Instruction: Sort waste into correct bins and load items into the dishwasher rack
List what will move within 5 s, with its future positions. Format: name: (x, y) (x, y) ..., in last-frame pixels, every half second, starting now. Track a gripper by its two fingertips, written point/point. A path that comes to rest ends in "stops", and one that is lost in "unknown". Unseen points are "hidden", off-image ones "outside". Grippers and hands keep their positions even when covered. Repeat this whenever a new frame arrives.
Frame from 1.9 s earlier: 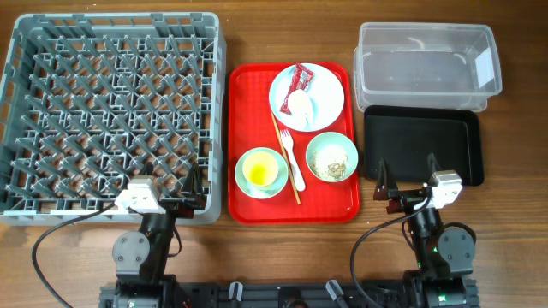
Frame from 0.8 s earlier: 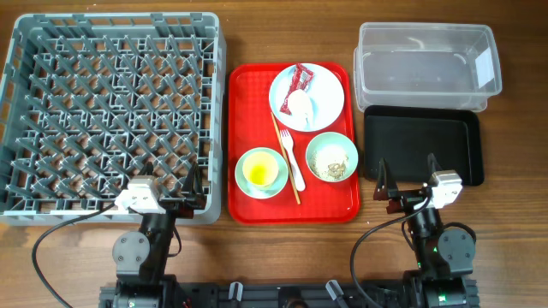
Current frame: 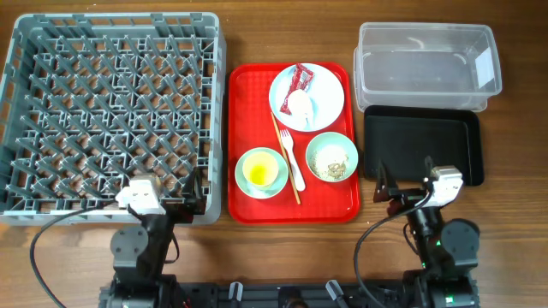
crumpled white napkin: (301, 105) (301, 105) (301, 105) (301, 105) (301, 105) (301, 105) hidden hidden (398, 83) (398, 83) hidden
robot's left gripper: (153, 170)/(195, 169) (153, 161)/(196, 154) stops
robot's right gripper: (381, 160)/(425, 157) (370, 125)/(413, 126) (343, 115)/(385, 113) (297, 64)/(341, 61) (291, 101)/(320, 103) (302, 107)/(303, 107) (370, 49)/(370, 49) (391, 42)/(419, 58) (284, 71)/(318, 77) (286, 105)/(303, 110) (325, 82)/(325, 82)

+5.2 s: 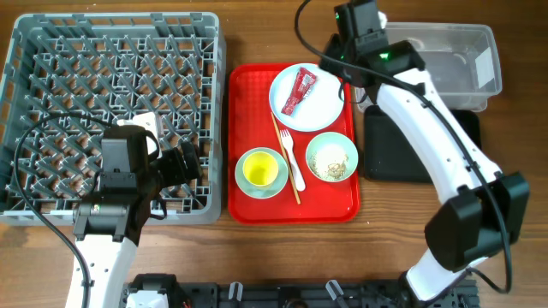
red wrapper: (299, 91) (299, 91) (312, 85) (333, 75) (348, 72) (362, 70) (375, 68) stops
green bowl: (331, 157) (331, 157) (331, 157) (331, 157) (331, 157) (331, 157) (331, 157) (344, 151) (390, 137) (397, 136) (389, 126)
rice and food scraps: (330, 163) (330, 163) (330, 163) (330, 163) (330, 163) (330, 163) (330, 163) (343, 157) (390, 143) (403, 147) (395, 154)
robot's right gripper: (329, 54)/(346, 62) (286, 82)/(311, 89) (292, 96)/(300, 98) (322, 78)/(322, 78) (390, 41)/(428, 66) (328, 123)/(368, 128) (298, 158)/(315, 160) (316, 149)/(316, 149) (378, 119)/(378, 119) (395, 119)/(395, 120) (397, 113)/(397, 113)

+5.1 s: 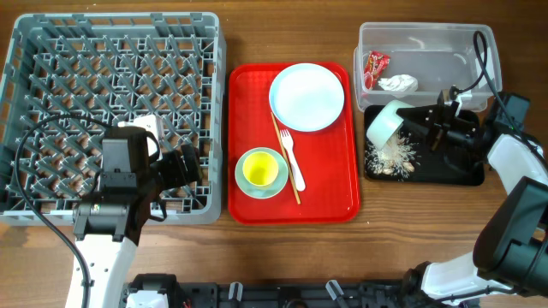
green bowl: (387, 123) (401, 114) (414, 111) (420, 106) (424, 100) (389, 107) (352, 112) (325, 113) (298, 114) (287, 114) (282, 113)
light blue plate: (307, 97) (307, 97) (307, 97) (307, 97) (307, 97) (307, 97) (305, 98) (302, 100) (299, 102) (295, 105) (293, 108)
robot's right gripper: (398, 112)/(397, 112) (412, 103)/(412, 103) (433, 98)/(433, 98) (433, 98)/(433, 98) (435, 93)/(435, 93) (390, 100)/(390, 101) (319, 114)/(319, 114) (288, 95)/(288, 94) (276, 117)/(276, 117) (260, 131)/(273, 128) (271, 145)/(288, 141)

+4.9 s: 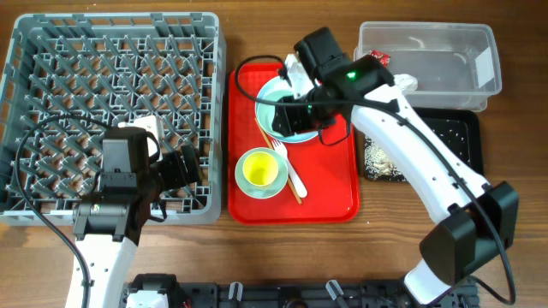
yellow cup: (260, 169) (264, 171) (266, 157) (268, 130) (270, 112) (271, 115) (271, 115) (271, 114) (222, 97) (168, 111) (136, 147)
robot's left gripper: (154, 162)/(197, 154) (154, 162)/(197, 154) (176, 141)/(215, 138) (244, 103)/(252, 123) (249, 105)/(249, 136) (261, 113)/(259, 138) (260, 116)/(259, 134) (260, 116)/(259, 133) (212, 105)/(215, 111) (164, 131)/(175, 120) (118, 169)/(138, 155)
robot's right gripper: (274, 130)/(292, 126) (277, 173)/(282, 172) (292, 141)/(292, 141) (296, 109)/(296, 109) (287, 114)/(288, 114) (287, 117)/(287, 117) (287, 118)/(287, 118) (287, 117)/(288, 117) (315, 92)/(319, 95) (343, 119)/(350, 122) (352, 122)/(359, 124)

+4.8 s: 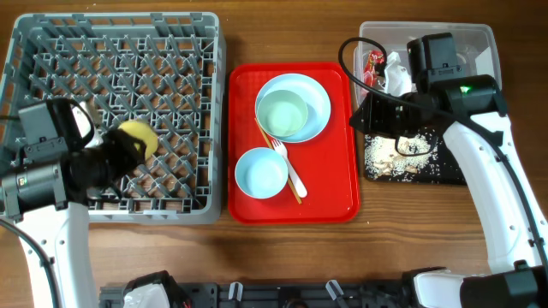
yellow cup: (137, 140) (134, 162) (137, 166) hidden (137, 167) stops
light blue bowl: (261, 173) (261, 173) (261, 173) (261, 173) (261, 173) (260, 168) (230, 143) (193, 114) (175, 107) (169, 115) (163, 123)
robot's left gripper: (122, 161)/(141, 148) (121, 174)/(140, 161) (117, 176)/(153, 152) (170, 140)/(211, 129) (273, 159)/(306, 172) (283, 183)/(283, 183) (225, 108)/(225, 108) (196, 98)/(196, 98) (174, 112)/(177, 108) (156, 145)/(179, 123) (165, 102)/(197, 94)
robot's right gripper: (351, 122)/(359, 124) (352, 123)/(359, 125) (352, 124)/(361, 126) (361, 127)/(384, 134) (407, 124)/(449, 150) stops

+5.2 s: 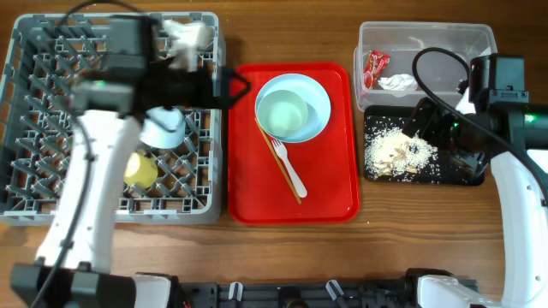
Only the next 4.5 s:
green bowl: (282, 113) (280, 112) (268, 106) (237, 84) (180, 58) (174, 67) (164, 79) stops
light blue plate: (293, 108) (290, 107) (278, 107) (271, 111) stops
wooden chopstick: (278, 161) (277, 161) (272, 165) (262, 173) stops
robot's left gripper: (219, 81)/(254, 85) (282, 105)/(319, 115) (291, 126)/(291, 126) (261, 77)/(261, 77) (191, 46)/(191, 46) (160, 60)/(160, 55) (112, 86)/(112, 62) (203, 123)/(241, 109) (245, 179)/(285, 169) (254, 190)/(276, 184)

